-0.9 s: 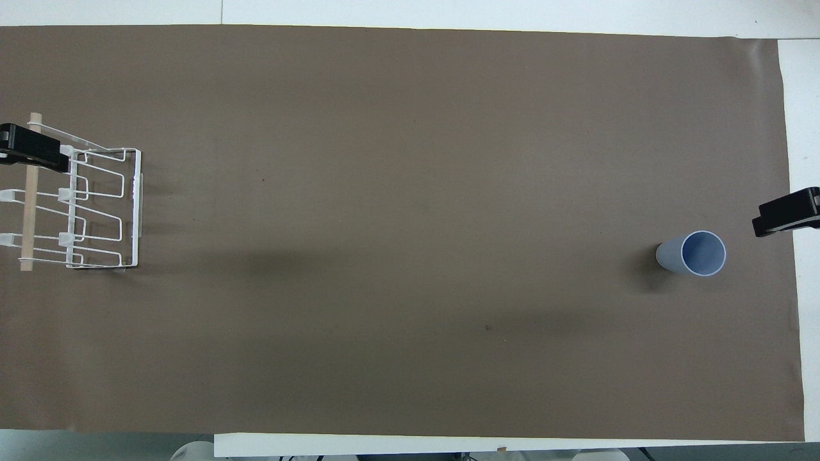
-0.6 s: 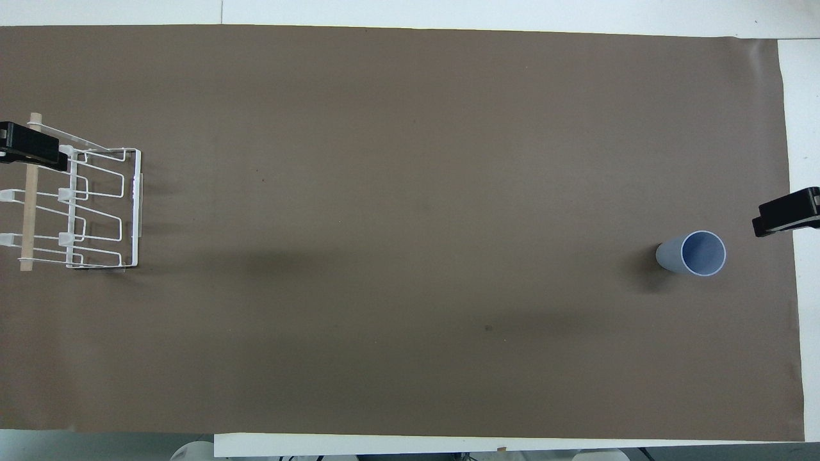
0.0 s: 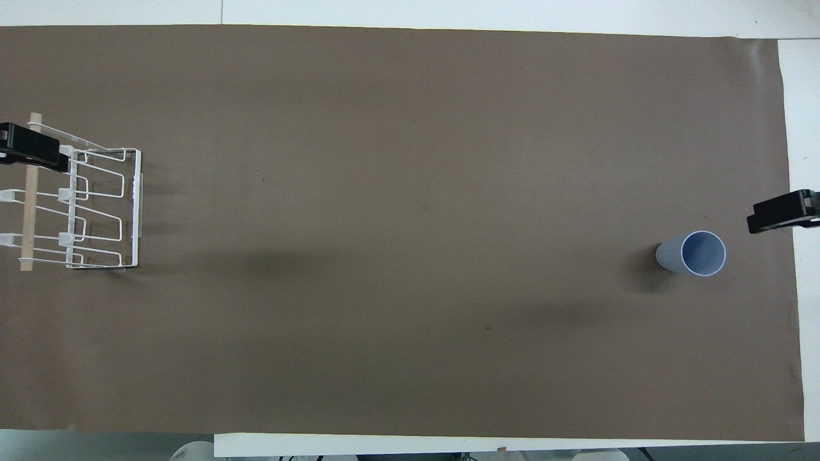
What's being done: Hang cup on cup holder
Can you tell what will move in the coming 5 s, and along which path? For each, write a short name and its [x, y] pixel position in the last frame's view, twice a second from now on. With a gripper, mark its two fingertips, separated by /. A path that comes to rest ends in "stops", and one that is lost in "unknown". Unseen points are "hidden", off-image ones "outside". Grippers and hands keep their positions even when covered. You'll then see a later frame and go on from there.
blue cup: [692, 254] [692, 254] [692, 254] [691, 254] [690, 257] [636, 238] [528, 222] [415, 229] [336, 240] [328, 241] [328, 241]
robot's left gripper: [58, 163]/outside [53, 165]/outside [53, 166]/outside [53, 166]/outside [53, 166]/outside [55, 166]/outside [81, 179]/[12, 184] [198, 171]/[147, 221] [289, 172]/[275, 243] [298, 207]/[289, 274] [316, 211]/[310, 271]
robot's right gripper: outside/[755, 226] [767, 233]/[714, 239] [739, 245]/[696, 251] [721, 251]/[690, 257] [703, 255]/[701, 256] [661, 241]/[659, 241] [535, 223]/[533, 223] [426, 236]/[424, 235] [346, 257]/[344, 256] stops

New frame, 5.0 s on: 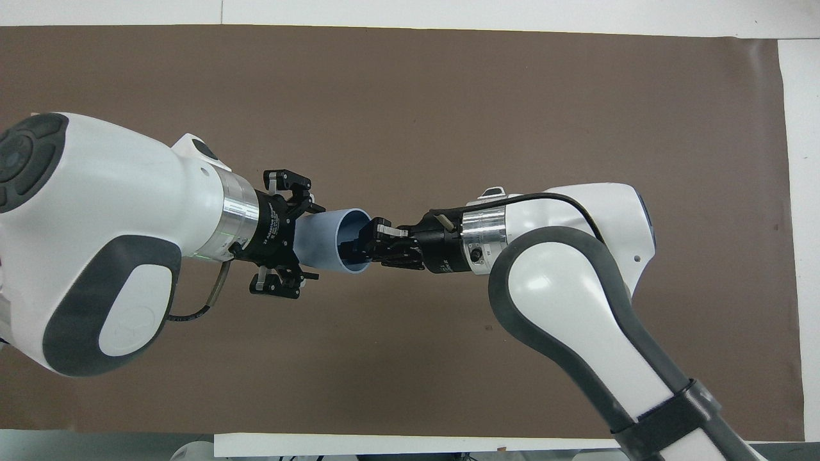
blue cup: [328, 241] [327, 239] [282, 224] hidden [56, 108] [29, 104] [23, 121] hidden hidden hidden [91, 161]
robot's left gripper: [316, 211]/[310, 271] [321, 216]/[317, 265] [239, 191]/[235, 238] [106, 151]/[86, 194] [59, 88]/[34, 128] [25, 83]/[3, 123] [18, 103]/outside [19, 104]/[0, 145] [35, 95]/[10, 146] [40, 98]/[13, 148] [7, 102]/outside
robot's right gripper: [344, 253]/[342, 252] [346, 253]/[342, 251] [371, 250]/[339, 229] [507, 188]/[474, 166] [678, 204]/[631, 194] outside/[769, 206] outside/[802, 219] outside/[796, 222] outside/[806, 228] outside/[805, 231] outside/[800, 231]

